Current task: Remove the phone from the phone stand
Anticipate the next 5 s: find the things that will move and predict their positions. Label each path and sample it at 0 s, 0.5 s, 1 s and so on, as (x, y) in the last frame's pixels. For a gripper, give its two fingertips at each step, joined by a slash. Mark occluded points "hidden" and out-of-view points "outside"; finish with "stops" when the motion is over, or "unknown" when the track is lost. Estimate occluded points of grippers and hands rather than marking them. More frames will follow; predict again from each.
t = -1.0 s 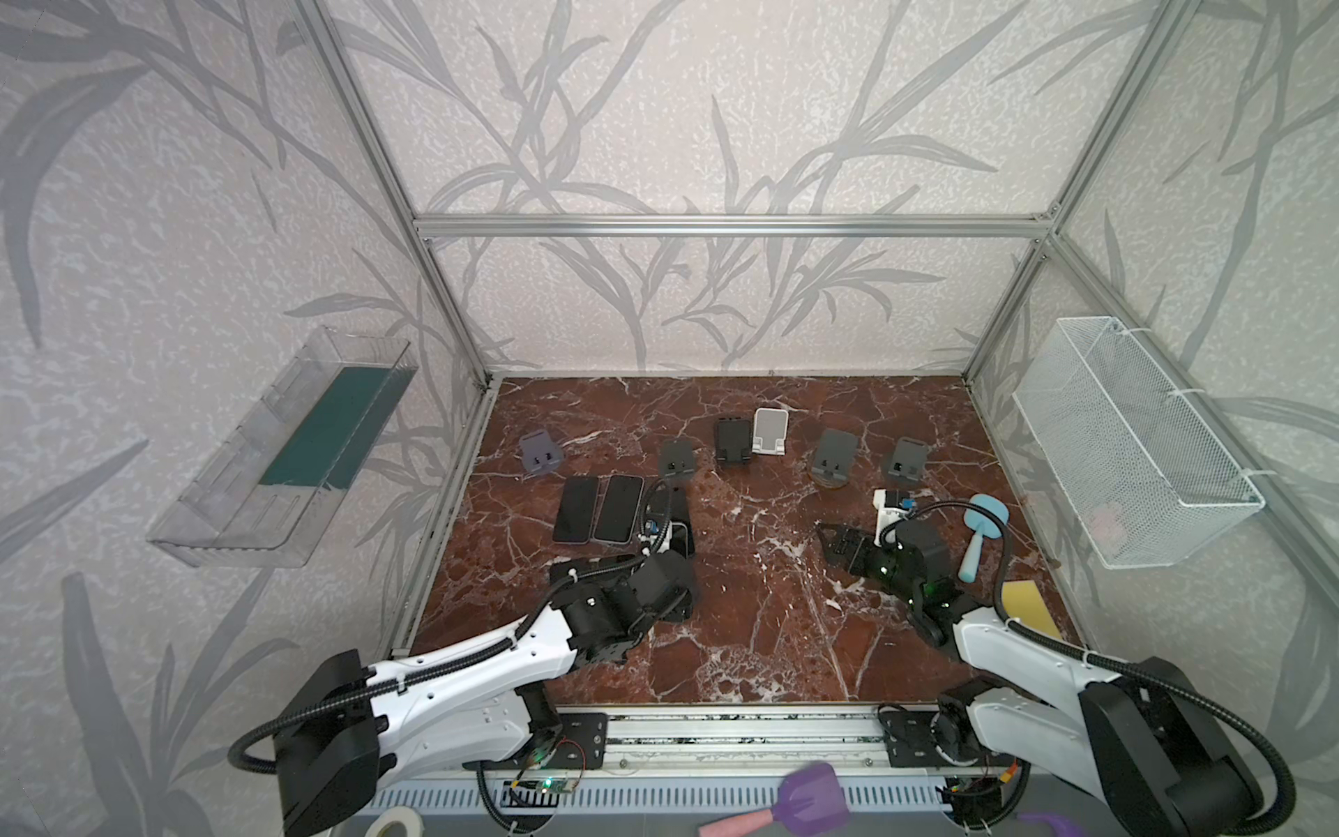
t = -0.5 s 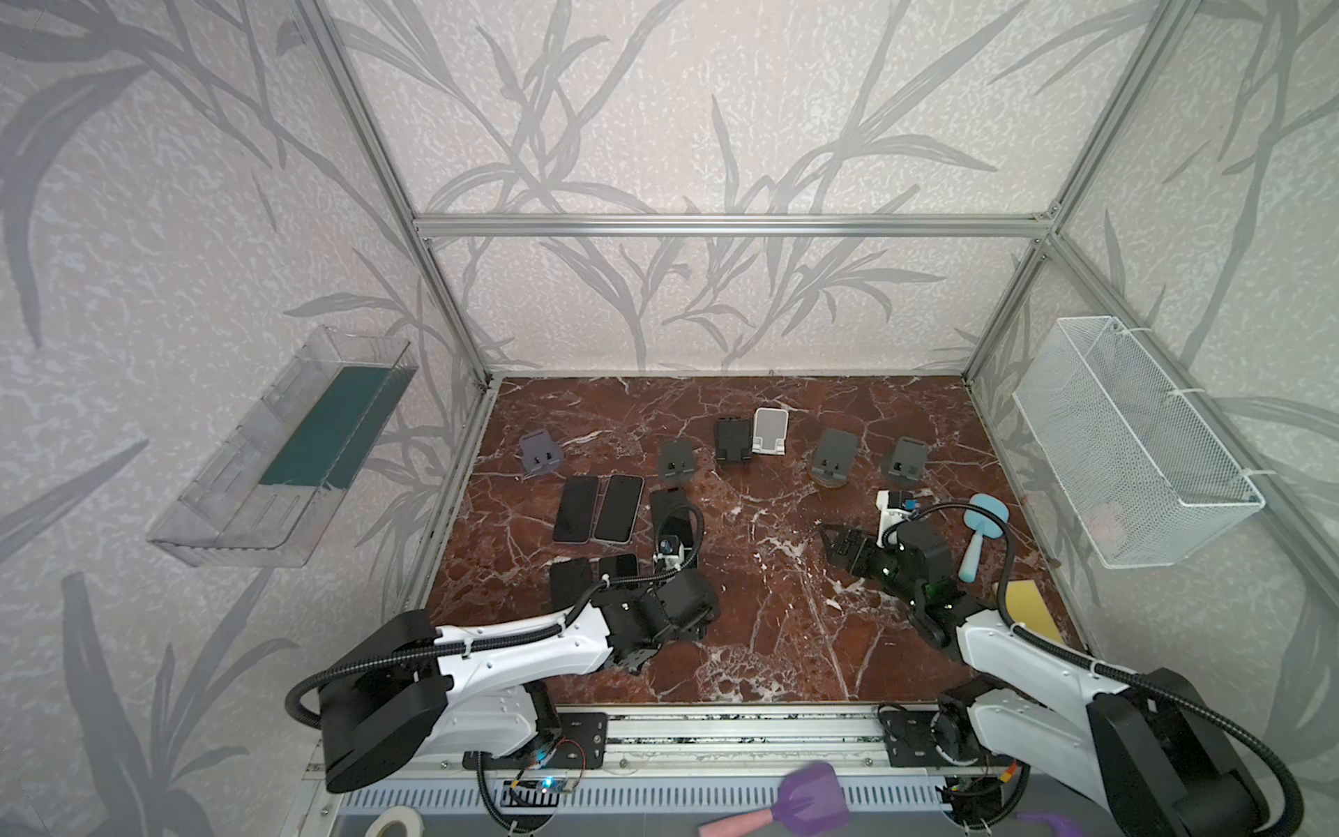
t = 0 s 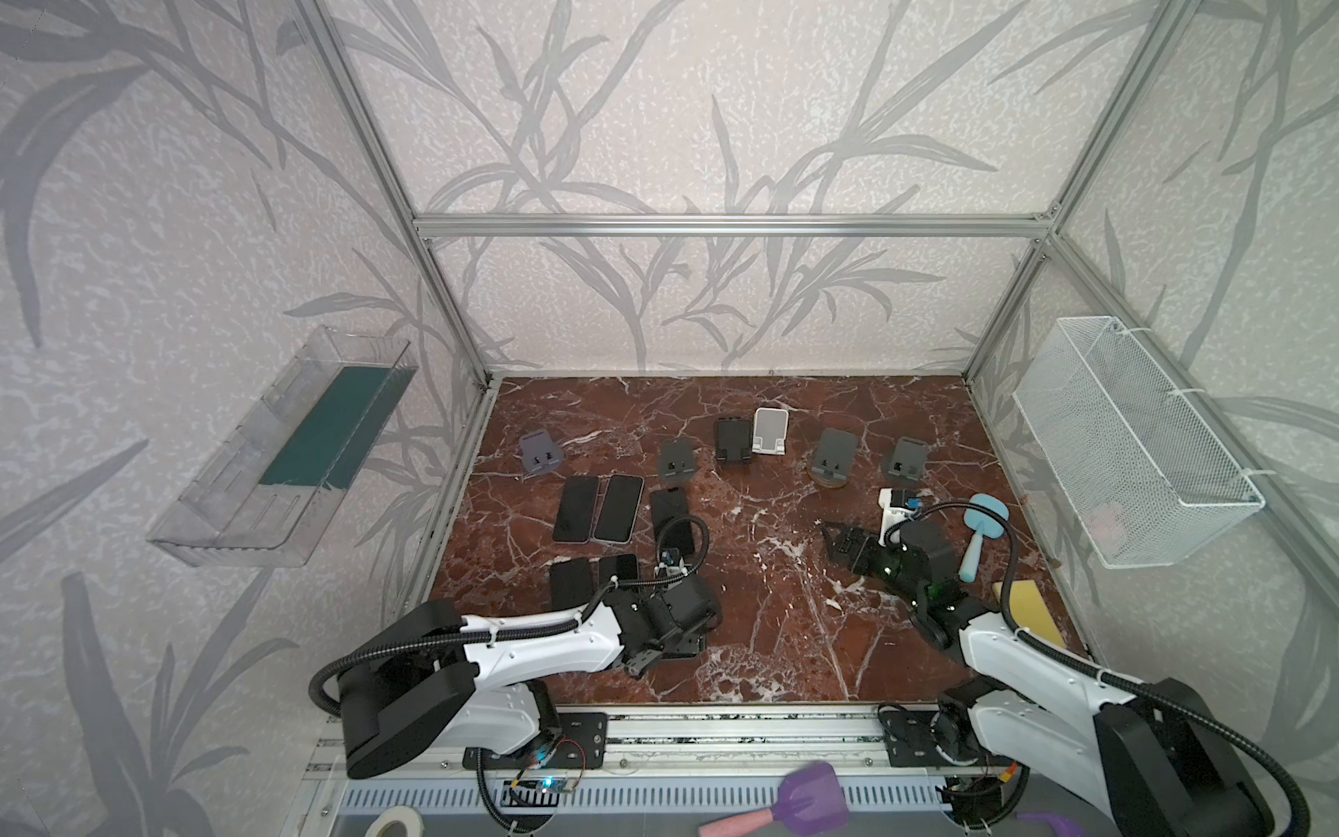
black smartphone: hidden hidden (701, 624) (697, 624) (691, 623) (700, 627) (699, 627) (685, 619) (673, 612) stops
left gripper: (659, 615)/(705, 617) (667, 621)/(714, 623) (675, 627)/(723, 628) (674, 629)/(722, 631) (668, 628)/(716, 632) (676, 631)/(725, 635) (675, 630)/(724, 634) (662, 623)/(710, 625) (649, 609)/(704, 609) (634, 567)/(689, 567) (593, 544)/(651, 544)

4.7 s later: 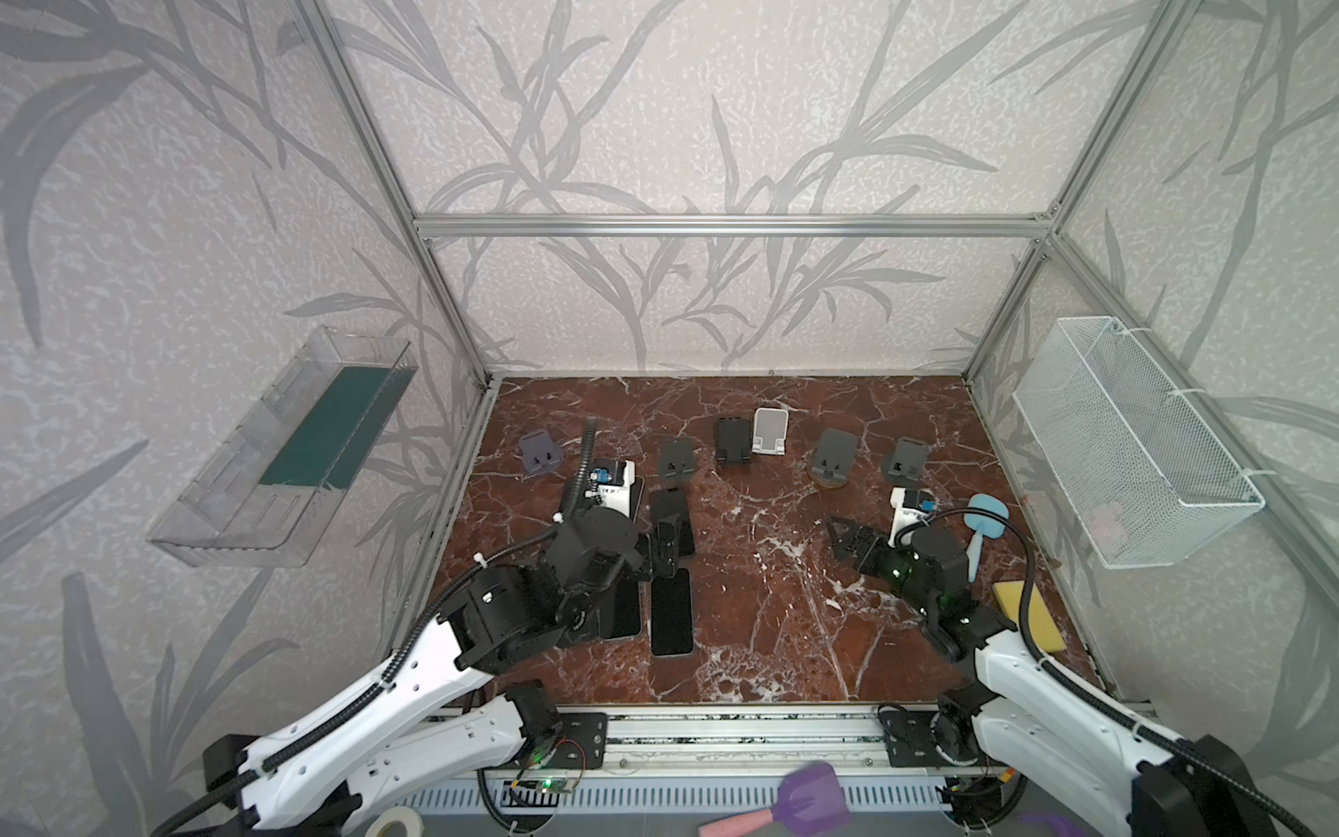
left gripper: (626, 544)/(678, 544) (572, 544)/(633, 544) (520, 541)/(590, 537) (514, 520)/(583, 516) (517, 502)/(582, 499) stops
right gripper: (837, 552)/(831, 519) (849, 559)/(842, 520) (854, 566)/(847, 522) (854, 573)/(845, 531) (848, 579)/(840, 541) (847, 551)/(845, 522) (852, 527)/(851, 498) stops

